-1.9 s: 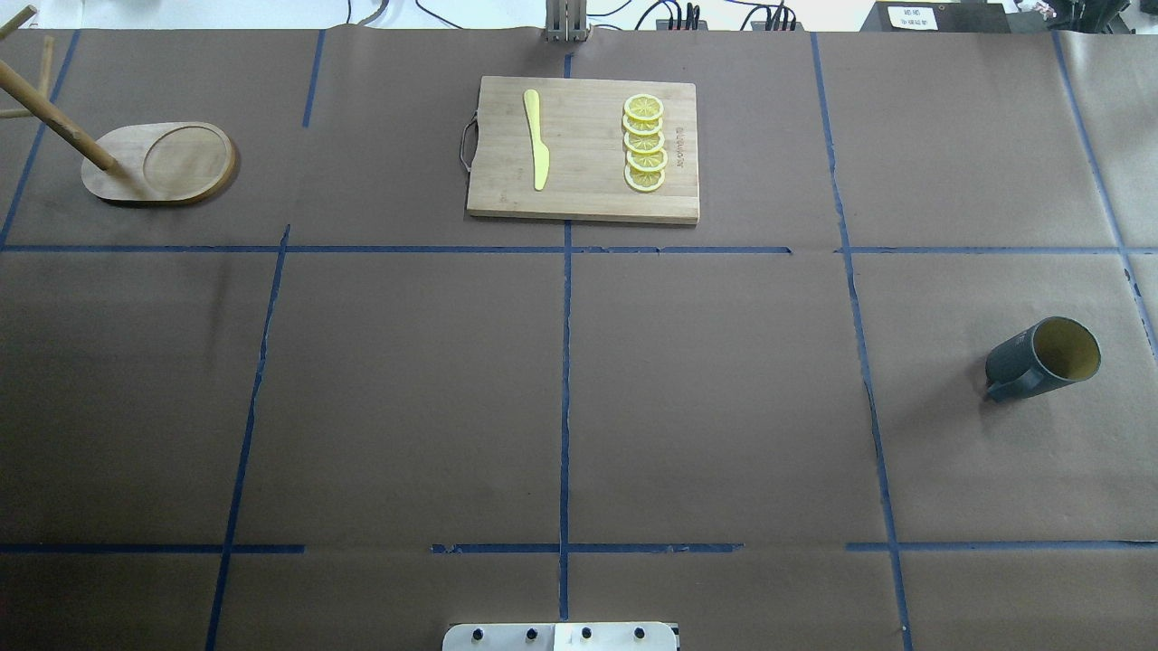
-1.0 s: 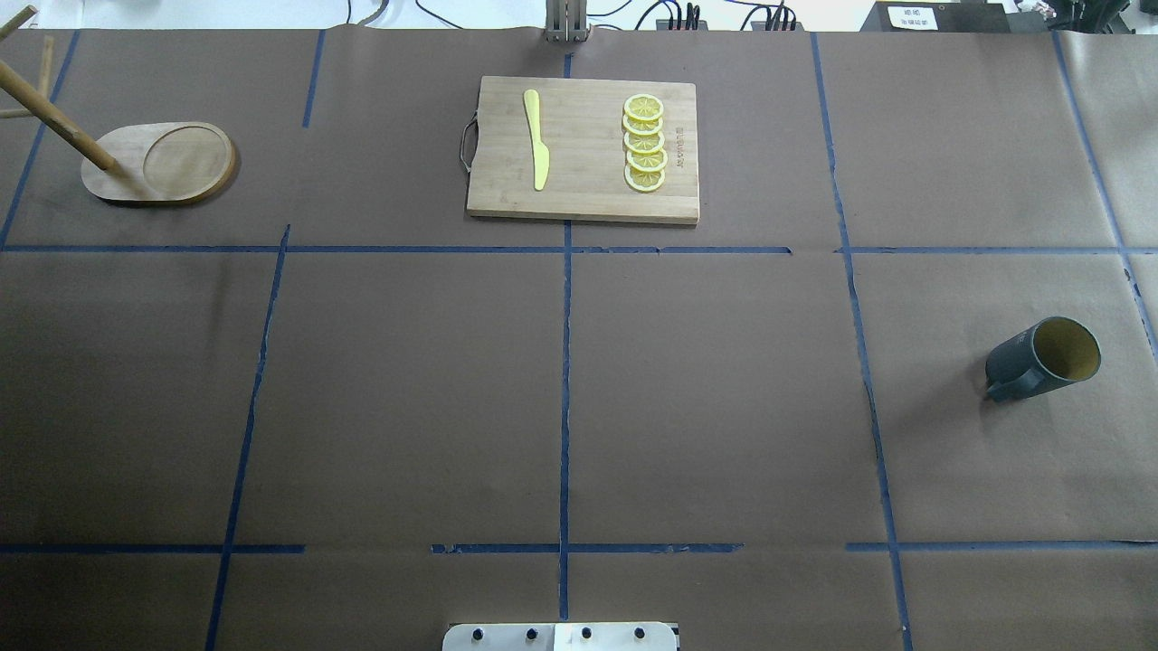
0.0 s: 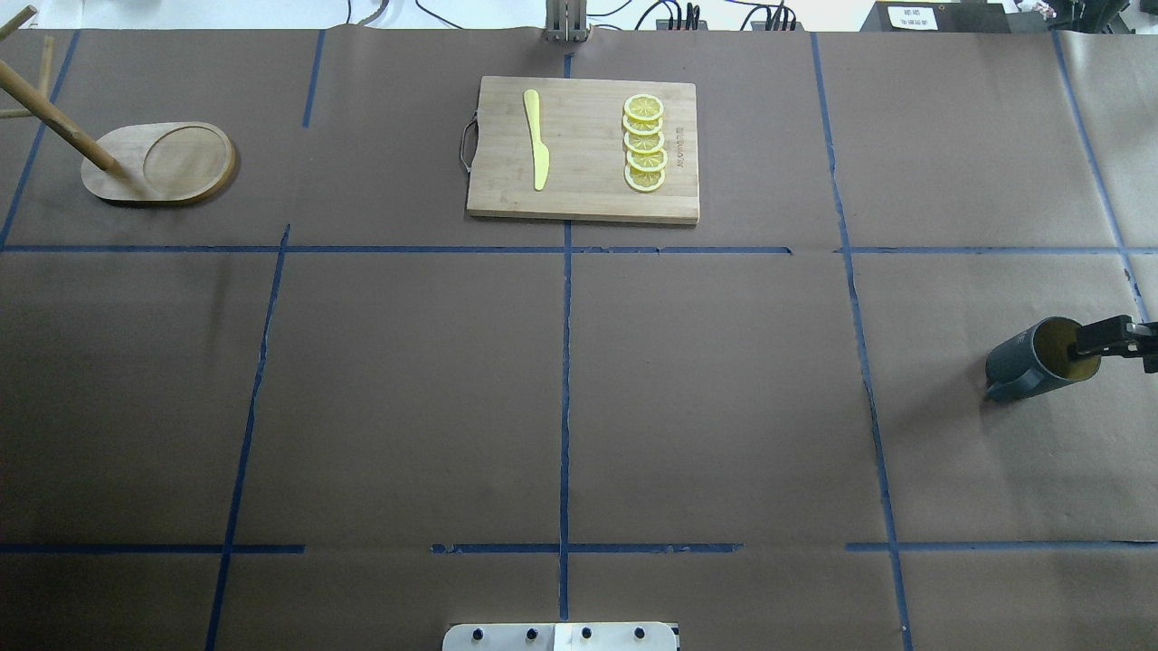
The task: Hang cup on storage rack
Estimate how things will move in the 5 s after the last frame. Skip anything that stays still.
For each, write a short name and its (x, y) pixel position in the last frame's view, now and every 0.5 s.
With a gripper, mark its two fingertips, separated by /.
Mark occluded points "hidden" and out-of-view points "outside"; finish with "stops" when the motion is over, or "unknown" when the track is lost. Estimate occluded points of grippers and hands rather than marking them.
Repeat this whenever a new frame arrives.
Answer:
dark teal cup: (1044, 358) (1038, 357) (1032, 357) (1005, 344) (882, 302) (701, 315) (593, 338) (559, 354) stops
robot's right gripper: (1067, 358)/(1137, 368) (1048, 366)/(1115, 377) (1037, 368)/(1083, 377) (1038, 361)/(1041, 362) (910, 316)/(913, 317) (725, 327)/(728, 329) (610, 360)/(612, 362) (585, 375)/(588, 377) (561, 360)/(591, 381) (583, 285)/(649, 325) (736, 217)/(810, 240)

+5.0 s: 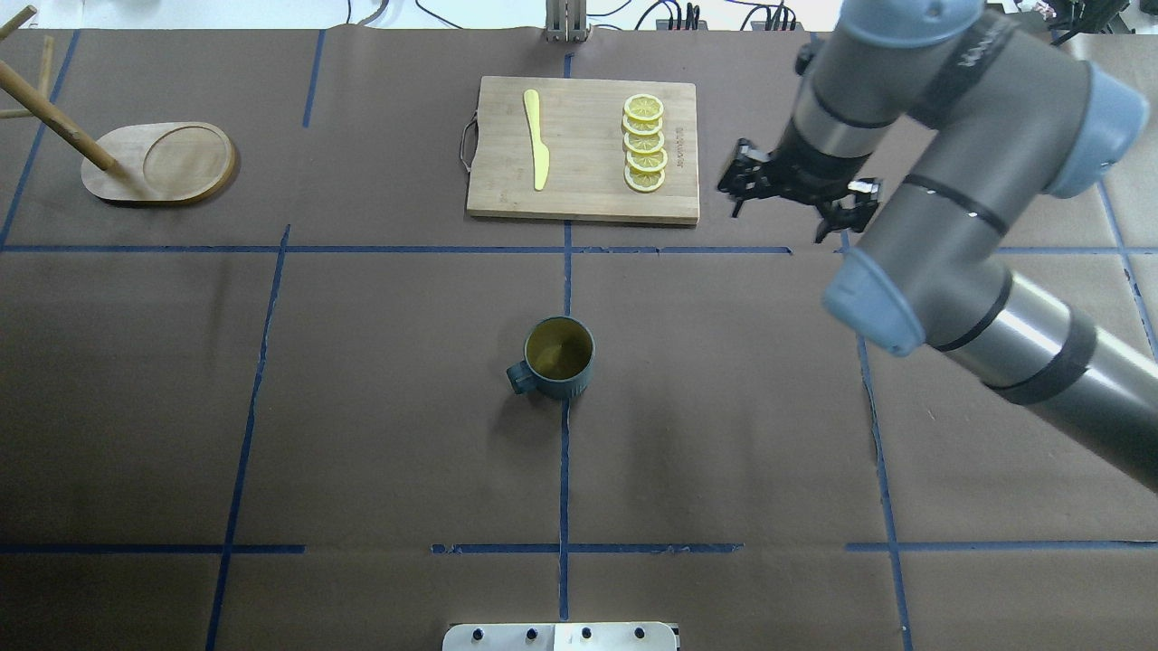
dark teal cup: (555, 360) (555, 360) (555, 360) (555, 360) (555, 360) (555, 360) (555, 360) (560, 358) (564, 355) (568, 349) (570, 315)
robot's left gripper: outside outside outside (108, 214)/(138, 263) (330, 271)/(354, 328) (463, 326)/(490, 387) (496, 347)/(523, 407) (514, 358)/(543, 417) (528, 370)/(546, 406) (537, 372)/(544, 385) (548, 357)/(558, 367)
robot's right gripper: (736, 217)/(810, 240) (962, 218)/(1039, 217) outside outside outside outside stops

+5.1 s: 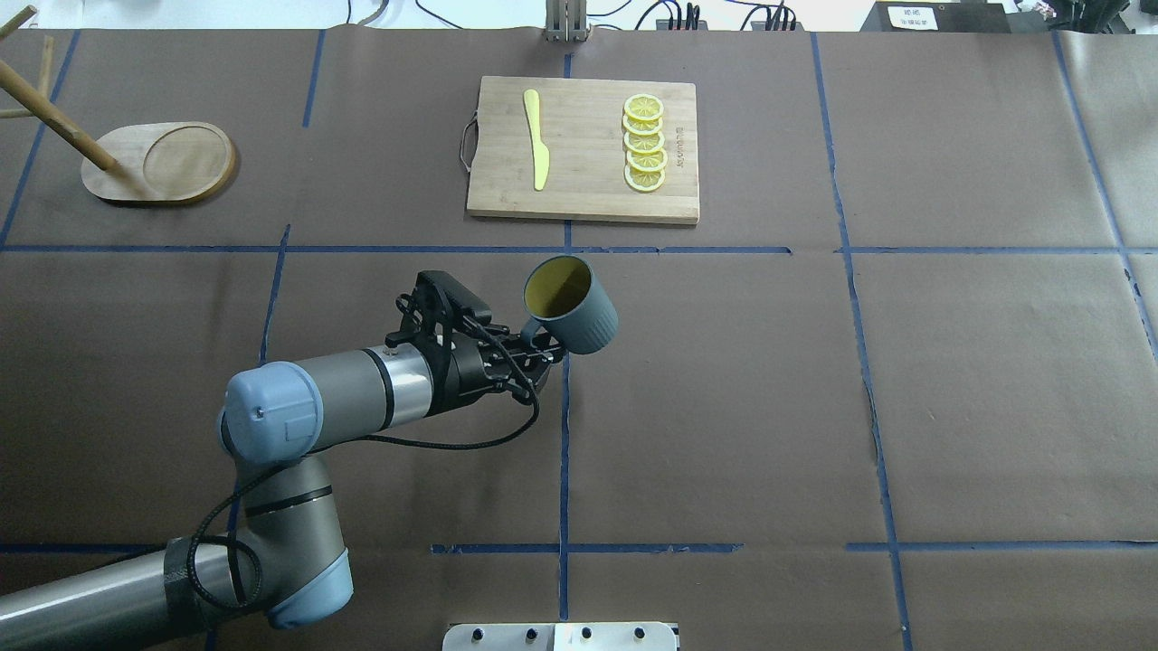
dark teal cup: (570, 306) (499, 167) (394, 27) hidden hidden (65, 0) (59, 13) (49, 29) (48, 40) stops
robot's left gripper: (548, 343)/(559, 351) (509, 222)/(519, 216) (409, 51)/(407, 32) outside outside outside (65, 15)/outside (52, 36)/(35, 20) (46, 49)/(28, 32) (63, 78)/outside (44, 98)/outside

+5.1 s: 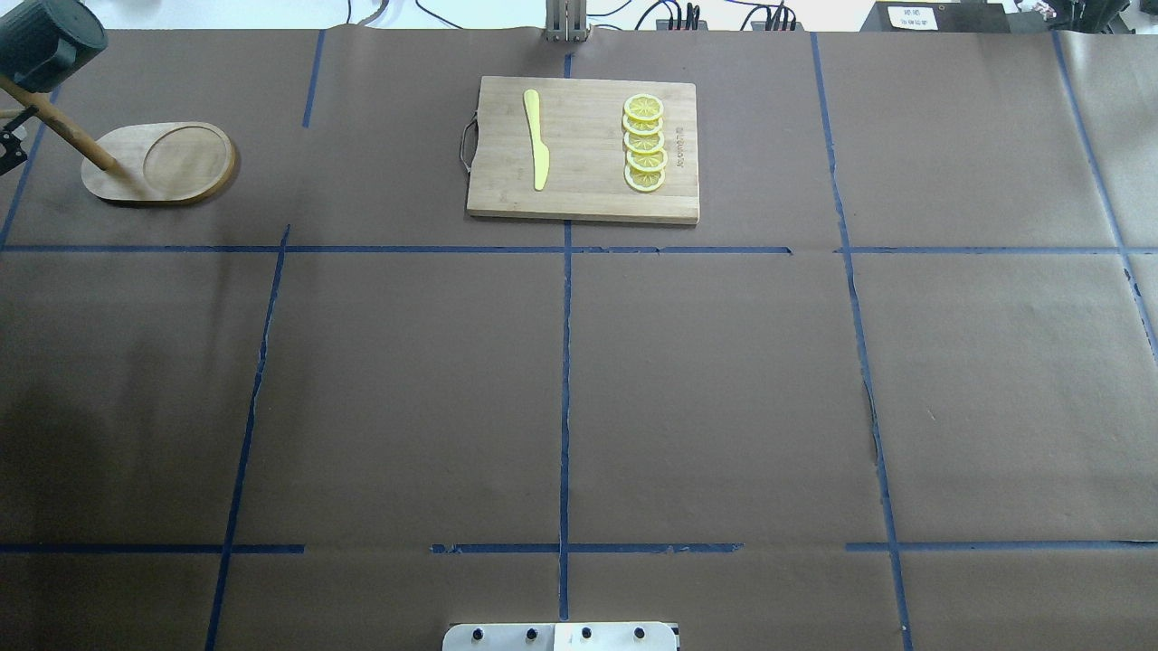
robot's left gripper: (37, 104)/outside (61, 154)/(15, 102) (59, 174)/(72, 175) (25, 166)/(66, 199) outside/(10, 184) outside outside outside outside outside outside

